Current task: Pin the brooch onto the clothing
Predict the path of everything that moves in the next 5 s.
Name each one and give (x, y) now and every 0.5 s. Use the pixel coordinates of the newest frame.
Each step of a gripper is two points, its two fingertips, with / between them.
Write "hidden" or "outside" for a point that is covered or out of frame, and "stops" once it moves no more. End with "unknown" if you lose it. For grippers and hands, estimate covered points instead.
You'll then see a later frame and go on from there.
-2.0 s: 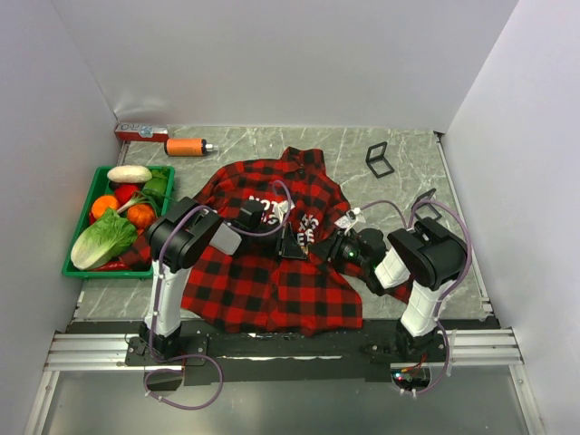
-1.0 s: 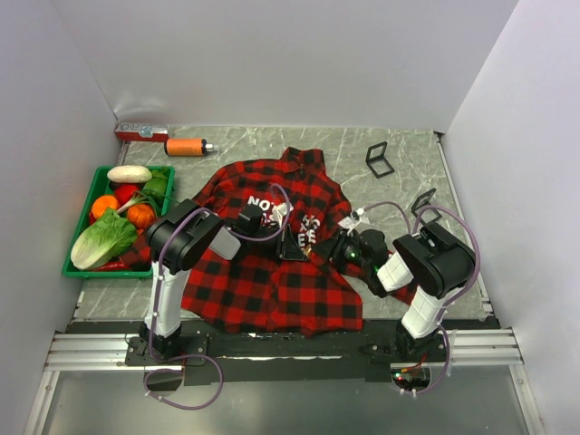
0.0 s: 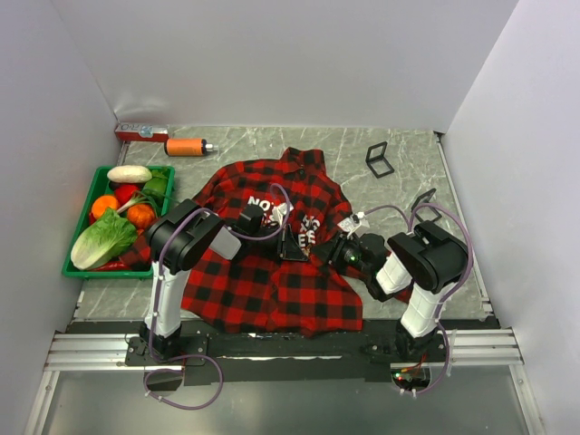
robot's left gripper: (307, 258)/(307, 258) (307, 259)/(307, 259) (307, 259)/(307, 259) (307, 259)/(307, 259) (307, 260)/(307, 260) (306, 261)/(306, 261) (307, 261)/(307, 261) (308, 263)/(308, 263) (308, 264)/(308, 264) (312, 270)/(312, 270) (307, 267)/(307, 267)
robot's right gripper: (310, 248)/(316, 249) (310, 248)/(315, 249) (309, 248)/(315, 249) (308, 248)/(313, 248) (307, 248)/(313, 248) (306, 248)/(312, 249) (306, 248)/(312, 249) (305, 247)/(312, 248) (304, 247)/(312, 248) (306, 249)/(320, 250) (314, 248)/(329, 247)

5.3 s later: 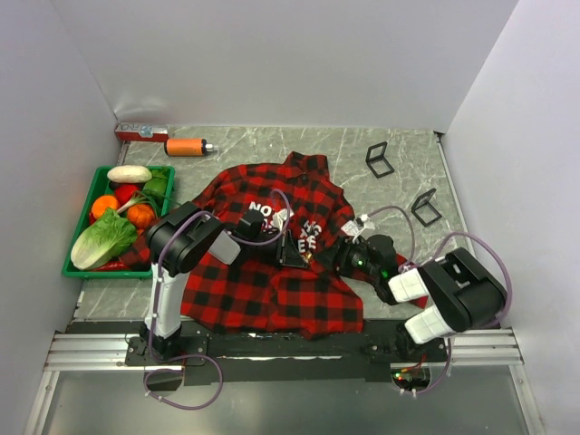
robot's right gripper: (314, 255)/(327, 255) (311, 254)/(320, 254) (311, 252)/(319, 252) (311, 252)/(318, 252) (309, 251)/(317, 251) (307, 250)/(316, 250) (312, 255)/(324, 255) (323, 265)/(335, 261) (322, 270)/(331, 266) (326, 248)/(333, 241) (318, 256)/(322, 251)

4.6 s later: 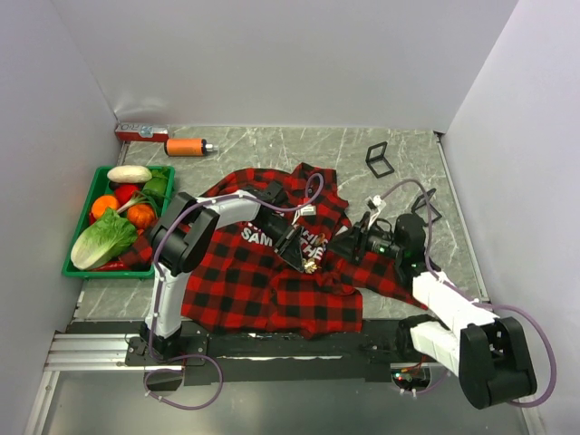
robot's left gripper: (304, 270)/(304, 270) (303, 271)/(303, 271) (305, 273)/(305, 273) (305, 274)/(306, 275) (300, 272)/(304, 276) (307, 260)/(310, 262) (310, 260)/(312, 261) stops
robot's right gripper: (326, 244)/(333, 238) (316, 258)/(320, 253) (310, 265)/(313, 260) (310, 260)/(310, 260) (311, 258)/(311, 258) (312, 254)/(312, 254) (315, 254)/(315, 254) (316, 253)/(316, 253) (317, 252)/(317, 252) (329, 250)/(339, 247) (329, 266)/(334, 265)

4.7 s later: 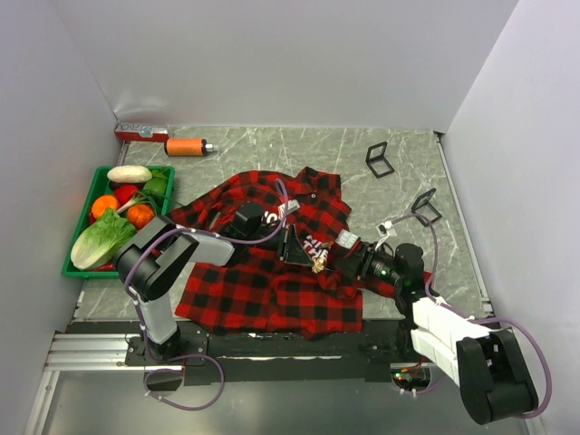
robot's right gripper: (334, 262)/(340, 262) (326, 266)/(331, 264) (323, 268)/(327, 266) (323, 268)/(326, 266) (322, 268)/(324, 266) (322, 267)/(323, 266) (322, 267)/(324, 266) (321, 263)/(322, 262) (319, 265)/(320, 265) (318, 268)/(318, 268) (315, 270)/(315, 270)

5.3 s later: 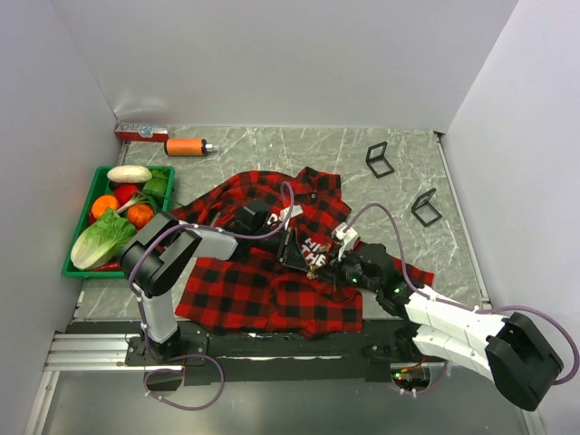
robot's left gripper: (309, 269)/(310, 269) (310, 268)/(310, 269) (312, 269)/(312, 269) (312, 268)/(312, 268) (312, 269)/(313, 269) (312, 270)/(312, 270) (313, 272)/(313, 272) (317, 266)/(317, 266) (307, 251)/(321, 264) (279, 175)/(304, 183) (254, 187)/(278, 194)
robot's right gripper: (314, 270)/(314, 270) (313, 272)/(313, 272) (315, 272)/(315, 272) (315, 271)/(315, 271) (317, 270)/(317, 270) (317, 271)/(317, 271) (316, 272)/(316, 272) (322, 266)/(322, 266) (333, 243)/(347, 241) (335, 226)/(349, 226) (332, 211)/(348, 212)

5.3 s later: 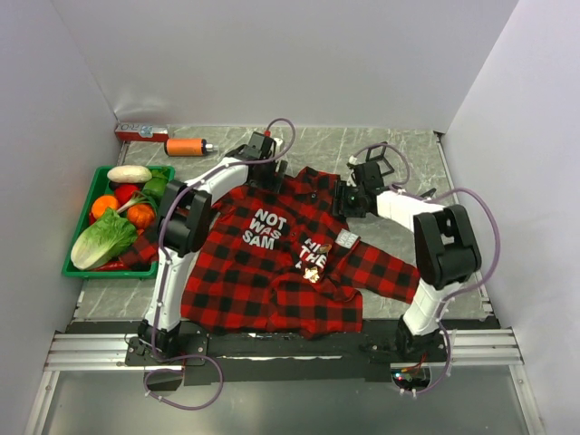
gold brooch: (312, 275) (306, 262) (299, 243) (295, 235) (295, 235) (295, 235) (296, 235) (296, 234) (299, 232) stops
red and black plaid shirt: (277, 256) (274, 252) (271, 242) (271, 238) (271, 238) (271, 238) (271, 238) (274, 236) stops
robot's left gripper: (258, 186)/(277, 192) (254, 181)/(254, 181) (225, 165)/(228, 165) (234, 152)/(260, 153) (252, 196)/(276, 195) (253, 198)/(276, 197) (247, 196)/(271, 195) (239, 197)/(262, 195) (238, 196)/(261, 193) (238, 194)/(261, 192) (254, 183)/(281, 188)
robot's right gripper: (330, 213)/(345, 215) (327, 202)/(327, 202) (305, 159)/(307, 159) (355, 186)/(375, 189) (412, 242)/(435, 257) (402, 248)/(422, 262) (409, 262)/(410, 263) (429, 249)/(429, 249) (448, 238)/(448, 238) (457, 226)/(459, 228) (393, 208)/(417, 214)

